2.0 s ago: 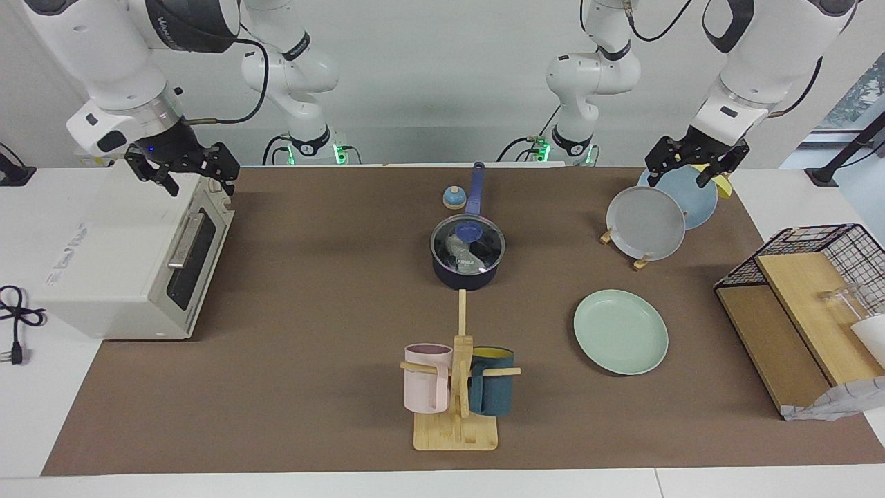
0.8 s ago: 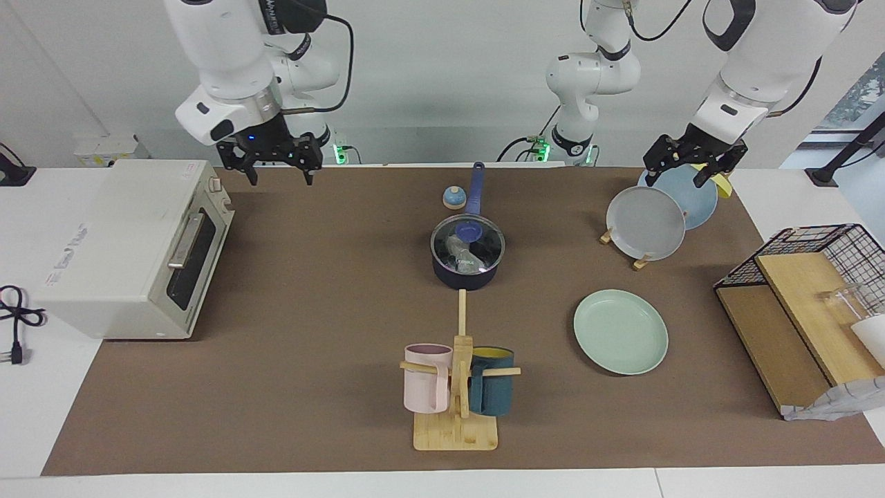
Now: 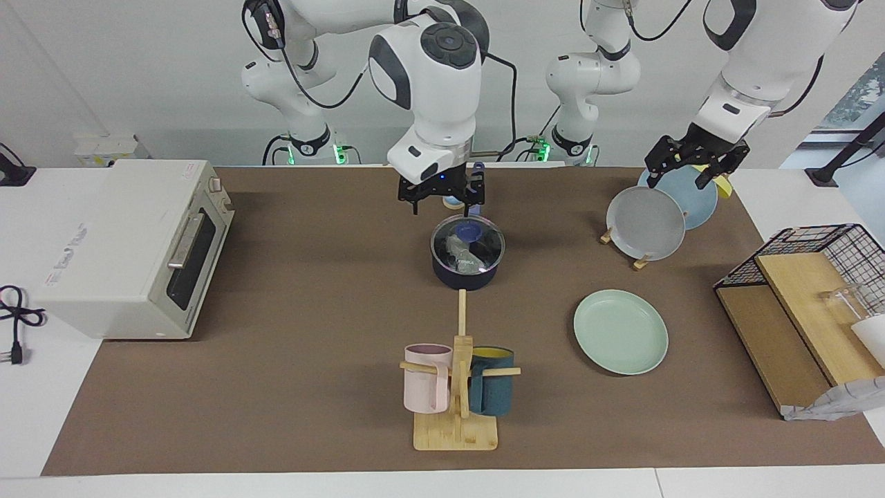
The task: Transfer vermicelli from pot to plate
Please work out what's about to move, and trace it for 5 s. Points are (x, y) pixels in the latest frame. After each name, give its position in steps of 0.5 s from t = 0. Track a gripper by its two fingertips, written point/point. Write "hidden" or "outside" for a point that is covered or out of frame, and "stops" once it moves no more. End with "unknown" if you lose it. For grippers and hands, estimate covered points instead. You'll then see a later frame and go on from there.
glass lid with blue knob: (467, 243) (467, 243) (467, 243) (467, 243) (467, 243) (467, 243) (467, 243) (466, 241) (416, 255) (345, 279) (301, 297)
robot's left gripper: (654, 185)/(699, 185) (659, 187)/(704, 187) (659, 188)/(704, 187) (661, 188)/(706, 188) (664, 190)/(710, 189) (664, 190)/(709, 190) (661, 191)/(706, 190) (659, 191)/(704, 191) (649, 192)/(695, 192) (556, 195)/(600, 193) (468, 217)/(506, 213)
robot's right gripper: (416, 211)/(462, 214) (458, 224)/(500, 226) (456, 237)/(495, 236) (451, 233)/(488, 230) (454, 231)/(486, 229) (454, 233)/(485, 231) (455, 234)/(481, 232) (452, 227)/(480, 226) (399, 243)/(430, 239) (327, 267)/(359, 261) (274, 289)/(305, 283)

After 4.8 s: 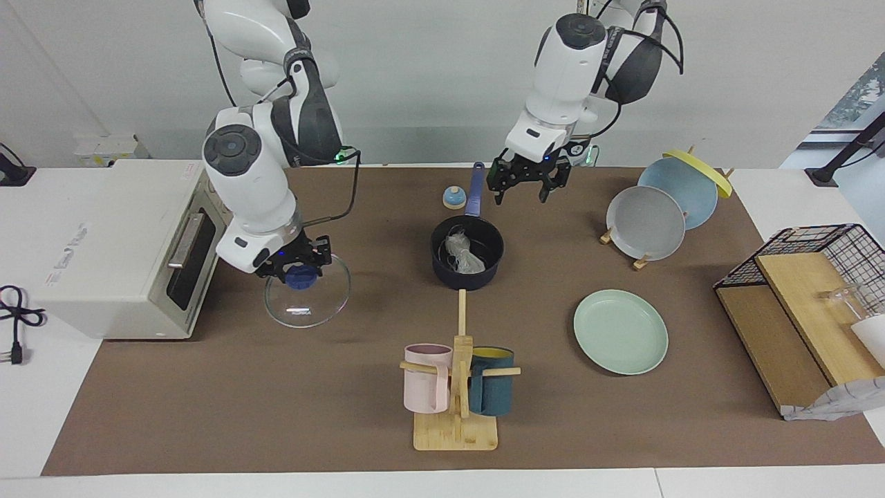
glass lid with blue knob: (307, 290) (294, 305) (288, 322) stops
white vermicelli bundle: (465, 255) (465, 255) (465, 255) (465, 255) (465, 256) (467, 258) (474, 254) (503, 242) (576, 245) (633, 287) (635, 325)
robot's left gripper: (501, 204)/(542, 201) (454, 237)/(490, 231) (446, 244)/(481, 239) (440, 249)/(473, 245) (446, 252)/(465, 250) (457, 254)/(463, 254) (469, 244)/(474, 243) (490, 221)/(495, 220) (577, 215)/(583, 215) (640, 264)/(646, 264) (632, 308)/(637, 308)
robot's right gripper: (287, 280)/(319, 273) (274, 296)/(304, 289) (266, 311)/(296, 306) (266, 318)/(295, 312) (258, 320)/(299, 313) (245, 292)/(291, 283) (235, 238)/(285, 231) (227, 177)/(278, 172) (220, 156)/(271, 151) (219, 150)/(270, 146) (203, 173)/(252, 173)

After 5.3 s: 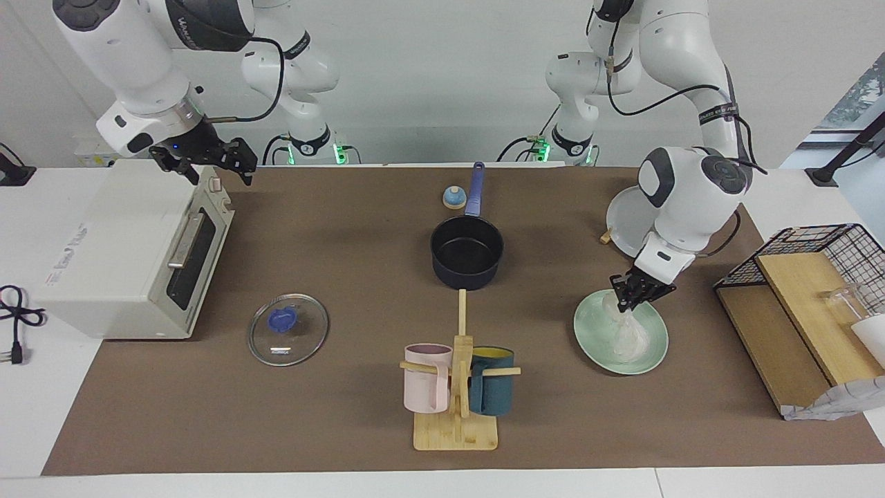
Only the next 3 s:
robot's left gripper: (624, 311)/(629, 311) (622, 318)/(627, 318) (618, 324)/(628, 324) (620, 284)/(661, 286) (656, 204)/(700, 202) (644, 175)/(688, 172) (654, 172)/(699, 169)

